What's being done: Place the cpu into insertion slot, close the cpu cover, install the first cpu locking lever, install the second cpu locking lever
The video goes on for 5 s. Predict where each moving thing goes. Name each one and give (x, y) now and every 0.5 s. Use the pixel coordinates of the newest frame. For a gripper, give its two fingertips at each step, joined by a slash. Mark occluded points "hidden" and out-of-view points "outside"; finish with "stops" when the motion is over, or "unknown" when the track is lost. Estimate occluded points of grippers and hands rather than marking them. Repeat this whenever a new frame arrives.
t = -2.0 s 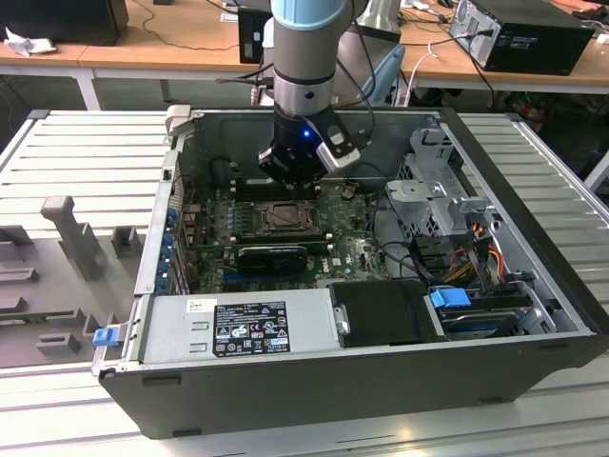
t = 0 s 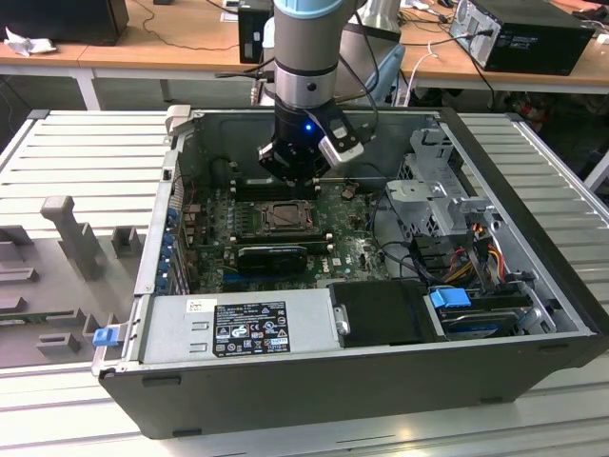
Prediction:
gripper: (299, 197)/(298, 197) (299, 198)/(298, 198) (299, 200)/(299, 200) (299, 202)/(299, 202) (300, 202)/(299, 202) (300, 205)/(300, 205) (298, 216)/(298, 216) (298, 222)/(298, 222) (282, 230)/(281, 231) (278, 230)/(278, 230) (273, 233)/(273, 233)

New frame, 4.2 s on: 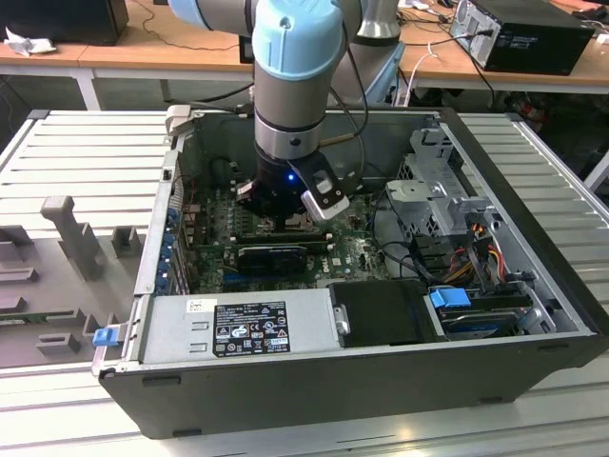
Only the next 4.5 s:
gripper: (280, 230)/(279, 230) (276, 232)/(276, 232) (271, 233)/(271, 233) (266, 233)/(265, 233) (263, 232)/(263, 232) stops

